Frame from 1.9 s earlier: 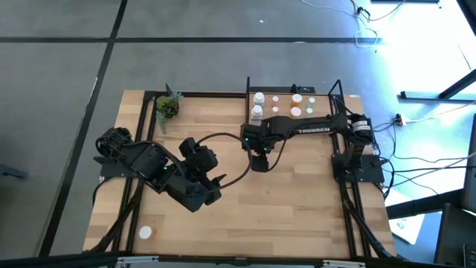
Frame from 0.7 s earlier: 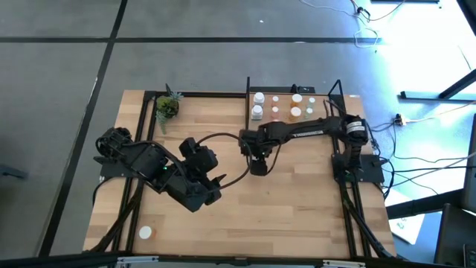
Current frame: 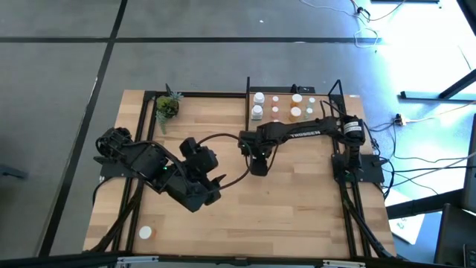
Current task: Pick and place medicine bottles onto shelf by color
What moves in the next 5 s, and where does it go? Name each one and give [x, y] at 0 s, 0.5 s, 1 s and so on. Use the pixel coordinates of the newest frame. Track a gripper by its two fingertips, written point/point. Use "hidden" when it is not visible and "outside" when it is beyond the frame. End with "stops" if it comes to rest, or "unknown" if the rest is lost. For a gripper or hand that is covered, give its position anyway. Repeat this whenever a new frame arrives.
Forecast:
white medicine bottle: hidden [252, 144] [255, 129] [257, 124] stops
robot's left gripper: [215, 156]/[225, 174] [216, 156]/[224, 175] [216, 153]/[226, 171] [217, 146]/[228, 164] stops
robot's right gripper: [257, 165]/[258, 158] [256, 148]/[256, 140] [257, 131]/[257, 123] [255, 126]/[255, 118] [256, 127]/[257, 120] [257, 126]/[257, 118] [257, 126]/[257, 118] [256, 127]/[257, 119] [256, 128]/[257, 117] [254, 124]/[255, 114] [256, 121]/[257, 110]

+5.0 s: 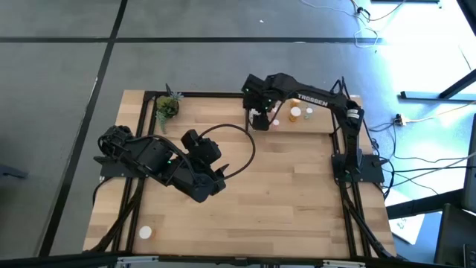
robot's left gripper: [217, 147]/[228, 164] [217, 150]/[226, 168] [212, 153]/[222, 171] [204, 178]/[215, 192] [183, 197]/[196, 209] [150, 218]/[164, 229] [140, 226]/[154, 237] [139, 224]/[152, 235] [141, 224]/[153, 234] [144, 228]/[155, 239] [143, 229]/[154, 239]
robot's right gripper: [256, 121]/[257, 110] [263, 115]/[265, 102] [278, 136]/[278, 121] [303, 160]/[298, 144] [309, 166]/[302, 150] [300, 168]/[293, 151] [291, 173]/[285, 156] stops

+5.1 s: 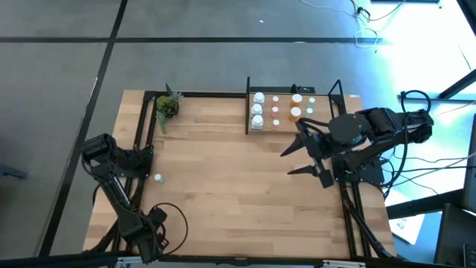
robot's left gripper: [143, 229]/[153, 239] [147, 230]/[154, 237] [173, 220]/[178, 228] [210, 182]/[215, 189] [233, 162]/[238, 168] [230, 169]/[236, 175] [242, 165]/[246, 172] [239, 163]/[242, 171] [235, 164]/[237, 172] stops
robot's right gripper: [288, 174]/[281, 157] [288, 174]/[281, 157] [295, 174]/[287, 157] [302, 173]/[295, 157] [307, 171]/[299, 155] [307, 171]/[299, 155] [307, 171]/[299, 155] [309, 170]/[301, 154] [309, 170]/[301, 154] [308, 169]/[301, 152] [308, 164]/[303, 148]

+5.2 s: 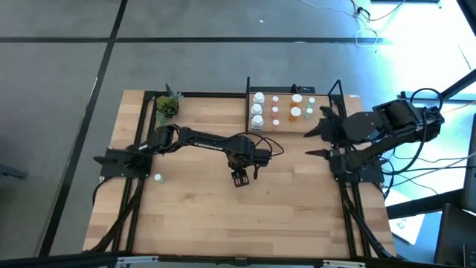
robot's left gripper: [234, 165]/[236, 174] [233, 165]/[236, 174] [233, 165]/[236, 174] [233, 165]/[236, 174] [233, 163]/[236, 175] [232, 156]/[235, 173] [219, 159]/[224, 176] [183, 169]/[193, 184] [160, 174]/[170, 189] [153, 174]/[162, 188] [154, 172]/[162, 186]

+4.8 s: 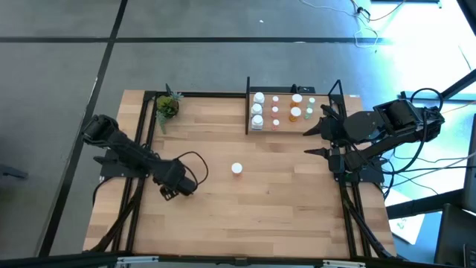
robot's left gripper: [154, 170]/[162, 185] [155, 172]/[163, 187] [154, 173]/[161, 186] [156, 175]/[162, 185] [160, 179]/[164, 186] [165, 181]/[168, 187] [165, 181]/[168, 187] [162, 180]/[167, 189] [161, 182]/[166, 190] [163, 184]/[166, 189] [178, 182]/[181, 186]

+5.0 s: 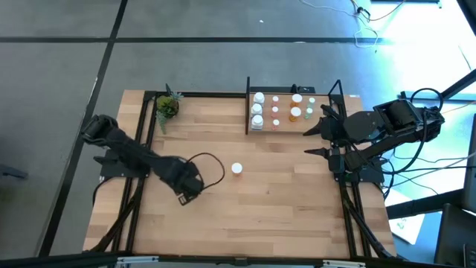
robot's left gripper: [178, 182]/[181, 186] [204, 176]/[205, 180] [216, 173]/[216, 178] [216, 171]/[217, 178] [216, 168]/[218, 180] [214, 157]/[217, 171] [201, 147]/[208, 161] [195, 147]/[203, 160] [194, 147]/[203, 159] [191, 152]/[200, 163] [189, 153]/[193, 168]
robot's right gripper: [305, 152]/[303, 136] [305, 152]/[304, 136] [305, 152]/[304, 136] [305, 152]/[304, 136] [305, 152]/[304, 136] [305, 152]/[304, 136] [305, 152]/[303, 136] [304, 152]/[302, 135] [295, 149]/[294, 133] [263, 148]/[262, 132] [257, 161]/[253, 147]

